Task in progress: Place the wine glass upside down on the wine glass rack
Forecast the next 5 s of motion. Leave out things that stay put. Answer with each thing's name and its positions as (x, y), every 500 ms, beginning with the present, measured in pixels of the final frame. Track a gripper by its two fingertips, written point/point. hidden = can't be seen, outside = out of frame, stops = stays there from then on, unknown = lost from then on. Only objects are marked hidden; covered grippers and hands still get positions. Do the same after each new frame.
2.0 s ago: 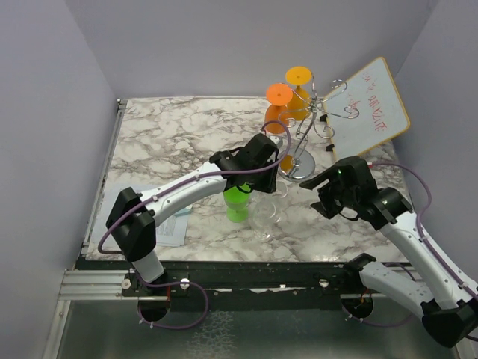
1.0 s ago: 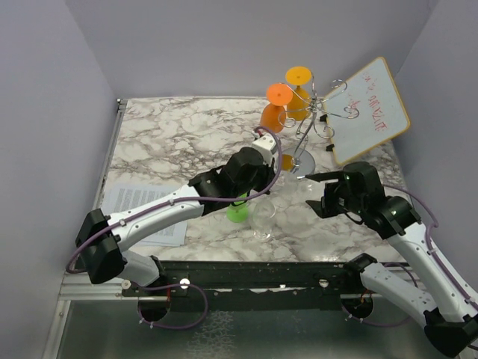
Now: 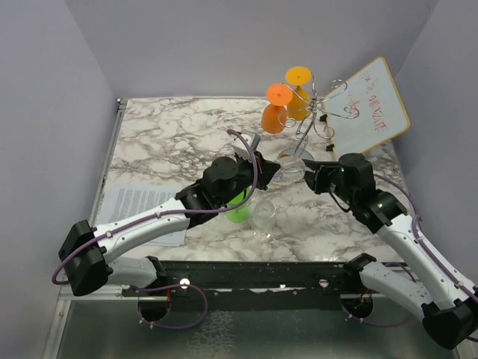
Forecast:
clear wine glass: (295, 171) (306, 175) (322, 182) (329, 172) (325, 159) (319, 150) (313, 147) (308, 151) stops
robot's left gripper: (279, 164)/(279, 165) (272, 164)/(283, 168) (260, 147)/(280, 153) (258, 131)/(274, 131) (268, 123)/(283, 120) (273, 121)/(285, 117) (276, 119)/(283, 117) (276, 119)/(283, 117) (274, 120)/(284, 118) (271, 123)/(285, 120) (263, 122)/(282, 120)
robot's right gripper: (303, 161)/(302, 168) (308, 163)/(308, 163) (330, 168)/(330, 169) (337, 154)/(338, 154) (326, 142)/(328, 142) (325, 134)/(326, 134) (311, 134)/(312, 133) (303, 139)/(304, 138) (310, 140)/(311, 139) (310, 143)/(318, 142) (309, 153)/(326, 150)

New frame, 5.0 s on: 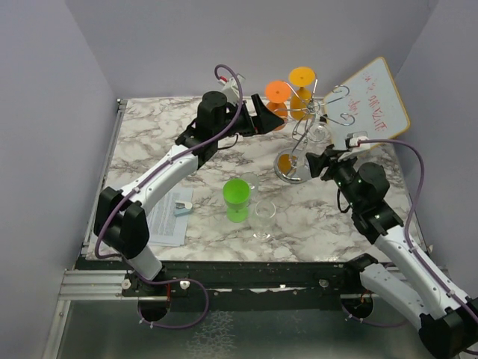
green plastic wine glass: (237, 200) (237, 200) (236, 200) (236, 200) (230, 193) (217, 174) (223, 130) (239, 72) (286, 54) (336, 59) (344, 78)
robot's left gripper: (264, 123)/(282, 120) (242, 121)/(265, 124) (220, 157)/(239, 161) (213, 191)/(230, 192) (223, 192)/(223, 192) (204, 173)/(204, 173) (197, 137)/(197, 137) (211, 75)/(211, 75) (247, 60)/(247, 60) (310, 58)/(310, 58) (312, 78)/(312, 78)
robot's right gripper: (308, 152)/(325, 149) (325, 157)/(341, 158) (334, 171)/(347, 182) (333, 189)/(344, 201) (336, 189)/(346, 202) (344, 187)/(354, 199) (347, 174)/(358, 187) (369, 142)/(383, 155) (357, 124)/(374, 128) (347, 106)/(358, 102) (364, 79)/(364, 76)

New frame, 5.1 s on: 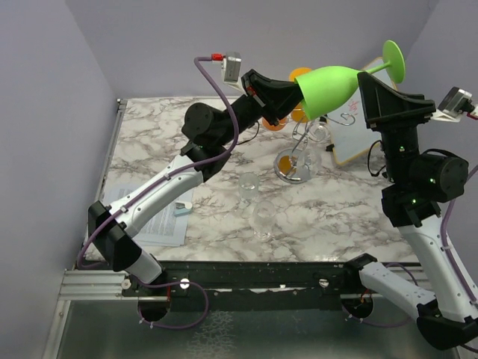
green plastic wine glass: (342, 85) (339, 89) (338, 95) (336, 102) (328, 84) (313, 82) (296, 89) (265, 83) (246, 125) (274, 143) (277, 136)
robot's left gripper: (311, 83)/(311, 83) (308, 88)/(308, 88) (287, 99)/(294, 109) (260, 78)/(279, 84) (294, 58)/(308, 60) (303, 64)/(312, 63) (298, 73)/(298, 73) (266, 75)/(266, 75) (253, 111)/(253, 111) (278, 126)/(278, 126) (290, 115)/(290, 115)
robot's right gripper: (363, 72)/(362, 70) (366, 65)/(366, 65) (366, 73)/(366, 73) (355, 82)/(356, 82) (339, 65)/(339, 65) (313, 71)/(314, 70) (297, 83)/(297, 82) (295, 108)/(309, 84) (326, 104)/(347, 86) (332, 96)/(354, 83) (338, 94)/(360, 83)

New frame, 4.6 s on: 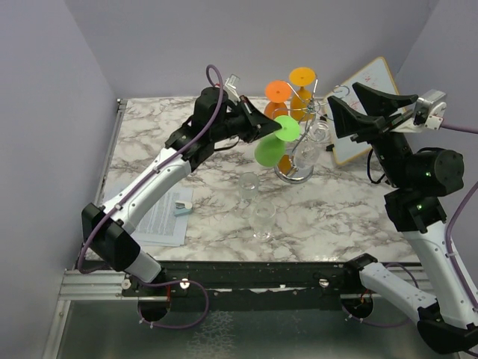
green plastic wine glass: (276, 142) (277, 135) (277, 127) (275, 127) (273, 129) (272, 132) (274, 135) (277, 136) stops
robot's left gripper: (280, 125)/(280, 125) (290, 114)/(290, 114) (284, 109)/(284, 109) (281, 105)/(281, 105) (272, 111)/(272, 111) (276, 117)/(277, 117) (266, 134)/(277, 125) (243, 155)/(261, 156) (269, 207)/(281, 216) (271, 214)/(283, 221) (274, 204)/(287, 212)
robot's right gripper: (333, 95)/(355, 82) (339, 94)/(361, 84) (339, 96)/(361, 86) (340, 98)/(361, 88) (340, 103)/(360, 94) (337, 107)/(355, 101) (346, 114)/(362, 116) (350, 149)/(361, 159) (337, 192)/(345, 205) (324, 203)/(331, 217) (322, 201)/(329, 214)

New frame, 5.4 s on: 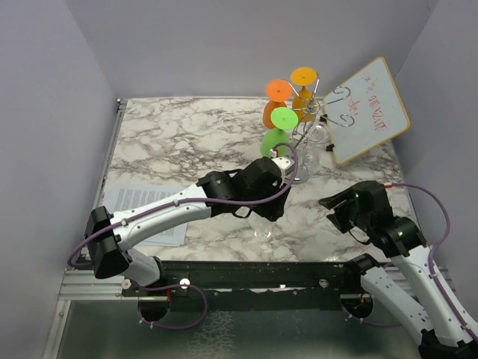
clear stemmed glass: (263, 218) (262, 218) (270, 214) (286, 205) (302, 197) (303, 197) (310, 196) (332, 184) (356, 159) (352, 136) (348, 116)
robot's left gripper: (271, 206)/(283, 214) (271, 214)/(275, 217) (282, 215)/(282, 215) (296, 205)/(296, 205) (299, 203)/(299, 204) (301, 202)/(301, 203) (288, 196)/(303, 208) (274, 165)/(290, 174) (266, 135)/(282, 140) (253, 112)/(269, 113) (253, 99)/(267, 99)
robot's right gripper: (321, 201)/(328, 214) (320, 203)/(326, 216) (308, 206)/(310, 220) (306, 198)/(304, 215) (303, 192)/(302, 202) (301, 195)/(301, 197) (315, 194)/(315, 194) (339, 174)/(339, 174) (363, 149)/(363, 149) (357, 121)/(357, 121) (350, 102)/(350, 102)

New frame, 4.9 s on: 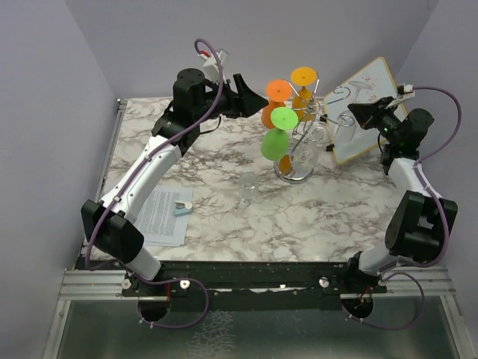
clear stemmed glass: (350, 117) (342, 109) (335, 106) (331, 106) (329, 108) (327, 110) (329, 111) (333, 112) (337, 113) (332, 113) (329, 112)
robot's left gripper: (253, 101)/(267, 101) (252, 96)/(267, 96) (249, 87)/(266, 89) (247, 87)/(263, 88) (247, 87)/(263, 88) (247, 88)/(263, 89) (247, 90)/(263, 90) (246, 90)/(262, 91) (246, 94)/(262, 94) (246, 96)/(262, 96) (244, 98)/(260, 99)
robot's right gripper: (351, 105)/(351, 105) (343, 97)/(343, 97) (334, 97)/(334, 97) (330, 98)/(330, 98) (329, 98)/(329, 98) (326, 106)/(326, 106) (327, 109)/(327, 109) (334, 104)/(335, 104) (340, 102)/(340, 102) (334, 105)/(338, 103) (331, 112)/(341, 108)

